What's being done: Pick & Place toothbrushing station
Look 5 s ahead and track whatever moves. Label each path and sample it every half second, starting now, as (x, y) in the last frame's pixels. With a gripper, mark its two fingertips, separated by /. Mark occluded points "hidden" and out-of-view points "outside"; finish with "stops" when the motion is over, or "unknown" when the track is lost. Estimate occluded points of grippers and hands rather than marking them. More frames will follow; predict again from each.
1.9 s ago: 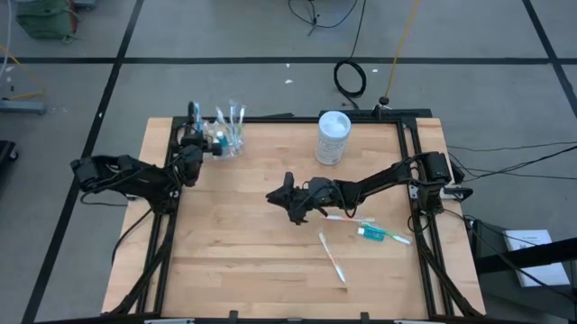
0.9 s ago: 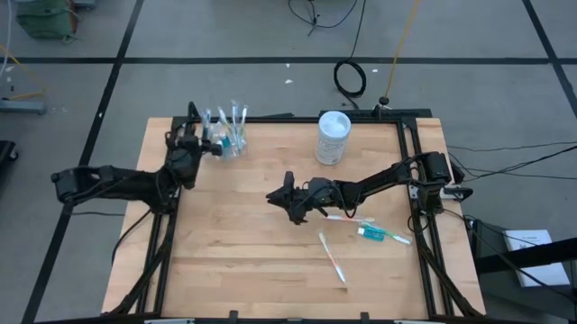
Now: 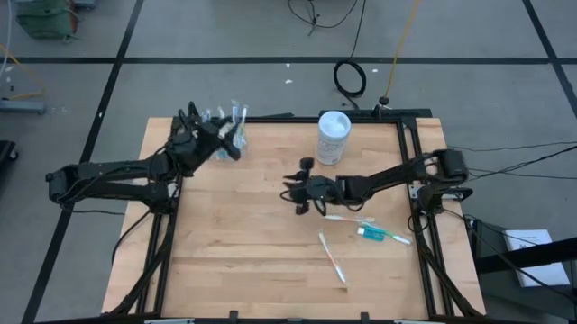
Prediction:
pink toothbrush: (350, 219) (350, 219) (350, 219) (348, 217) (342, 217) (338, 216) (321, 203) (291, 194) (278, 203) stops
robot's left gripper: (231, 116)/(238, 122) (241, 135)/(248, 142) (242, 129)/(248, 136) (242, 127)/(248, 134) (242, 129)/(248, 136) (242, 131)/(248, 138) (249, 141)/(254, 148) (261, 161)/(263, 169) (271, 187)/(272, 193) stops
robot's right gripper: (284, 182)/(284, 178) (327, 214)/(328, 210) (346, 226)/(346, 222) (347, 220)/(347, 217) (337, 218)/(336, 213) (342, 220)/(341, 213) (319, 203)/(319, 202) (291, 192)/(291, 192) (275, 203)/(275, 203) stops

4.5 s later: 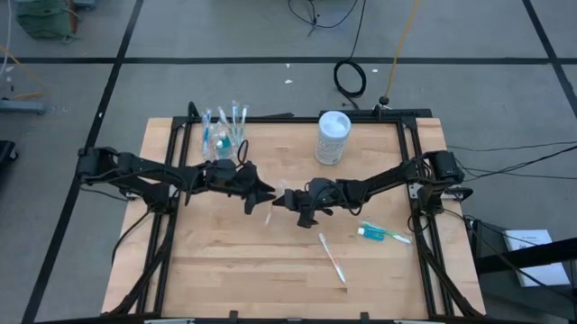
pink toothbrush: (275, 202) (274, 201) (273, 200) (269, 192) (251, 157) (239, 131) stops
robot's left gripper: (275, 191)/(276, 197) (275, 188)/(276, 195) (276, 190)/(277, 194) (277, 189)/(277, 189) (271, 158)/(271, 159) (242, 124)/(243, 125) (241, 113)/(242, 113) (237, 120)/(238, 120) (232, 126)/(237, 128) stops
robot's right gripper: (272, 203)/(272, 203) (271, 202)/(271, 202) (270, 201)/(270, 201) (271, 198)/(271, 198) (277, 181)/(277, 176) (279, 178)/(279, 173) (279, 176)/(279, 171) (279, 176)/(279, 171) (279, 177)/(279, 171) (279, 180)/(280, 174) (283, 183)/(284, 177)

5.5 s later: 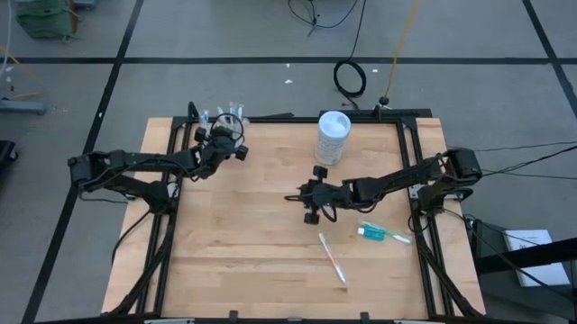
orange toothbrush: (333, 257) (333, 257) (333, 257) (333, 257) (333, 257) (333, 257) (332, 257) (330, 255) (319, 248) (293, 203) (286, 176)
robot's left gripper: (229, 129)/(233, 131) (232, 127)/(232, 128) (239, 130)/(245, 135) (240, 129)/(245, 134) (237, 132)/(238, 132) (236, 132)/(239, 135) (229, 120)/(236, 127) (230, 123)/(237, 130) (239, 134)/(244, 142) (250, 160)/(251, 170) (265, 165)/(266, 174)
robot's right gripper: (295, 195)/(296, 188) (314, 227)/(315, 222) (322, 227)/(323, 221) (321, 227)/(322, 221) (321, 227)/(322, 222) (328, 235)/(330, 230) (325, 244)/(328, 240) (318, 253)/(321, 248) (310, 243)/(310, 242) (282, 193)/(282, 193) (282, 167)/(282, 167)

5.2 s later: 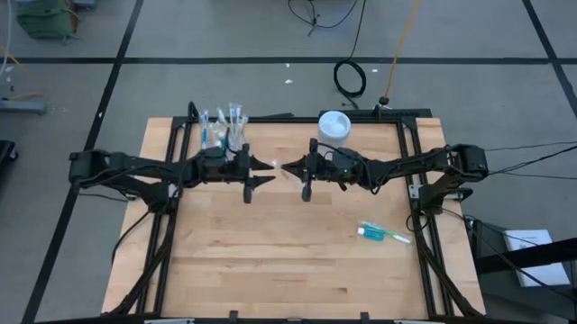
orange toothbrush: (286, 175) (285, 177) (283, 177) (281, 176) (279, 176) hidden hidden hidden (201, 135) (203, 134) (207, 133)
robot's left gripper: (274, 168)/(275, 177) (279, 166)/(279, 175) (279, 170)/(279, 179) (279, 172)/(279, 174) (279, 169)/(279, 169) (238, 141)/(239, 142) (188, 128)/(189, 128) (199, 136)/(199, 136) (201, 138)/(204, 139) (196, 130)/(205, 132) (202, 138)/(209, 140)
robot's right gripper: (282, 166)/(282, 166) (281, 169)/(281, 169) (279, 169)/(279, 169) (279, 169)/(279, 169) (280, 171)/(281, 166) (282, 165)/(285, 157) (282, 165)/(285, 158) (282, 164)/(285, 157) (282, 164)/(284, 156) (281, 184)/(282, 175) (286, 189)/(287, 181)

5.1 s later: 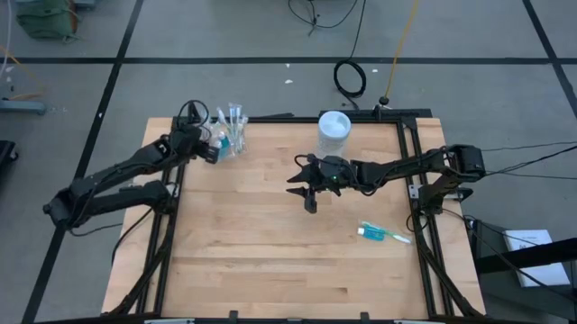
green toothbrush: (386, 232) (386, 232) (386, 232) (386, 232) (386, 232) (365, 220) (340, 204) (306, 181) (288, 177) stops
teal toothpaste tube: (371, 234) (371, 234) (371, 234) (371, 234) (371, 234) (369, 236) (366, 239) (362, 245) stops
robot's left gripper: (203, 141)/(209, 144) (195, 141)/(200, 143) (202, 142)/(208, 144) (217, 143)/(221, 146) (221, 146)/(225, 150) (223, 144)/(227, 147) (224, 141)/(228, 145) (257, 162)/(257, 168) (279, 174)/(279, 180) (282, 169)/(281, 177) (288, 167)/(288, 179)
robot's right gripper: (286, 189)/(287, 181) (285, 190)/(286, 182) (300, 211)/(300, 204) (367, 217)/(370, 211) (379, 228)/(382, 223) (374, 225)/(375, 222) (333, 204)/(333, 204) (298, 175)/(298, 175) (288, 173)/(288, 173) stops

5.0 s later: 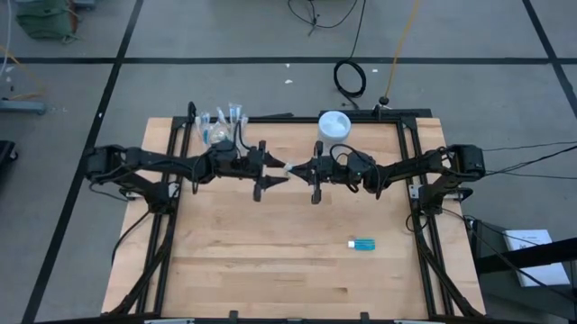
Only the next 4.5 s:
green toothbrush: (288, 173) (287, 171) (275, 157) (260, 144) (247, 139) (234, 134) (227, 132) stops
robot's left gripper: (288, 167)/(288, 179) (291, 171)/(291, 173) (287, 164)/(287, 165) (252, 130)/(253, 132) (232, 124)/(234, 125) (235, 131)/(237, 132) (235, 136)/(236, 138) (233, 134)/(237, 138) (231, 129)/(238, 135) (239, 137)/(244, 145)
robot's right gripper: (288, 169)/(288, 169) (288, 168)/(288, 168) (289, 167)/(291, 161) (293, 168)/(295, 160) (292, 166)/(295, 159) (292, 164)/(295, 156) (292, 163)/(295, 156) (292, 164)/(295, 156) (291, 196)/(290, 188) (336, 241)/(335, 233)

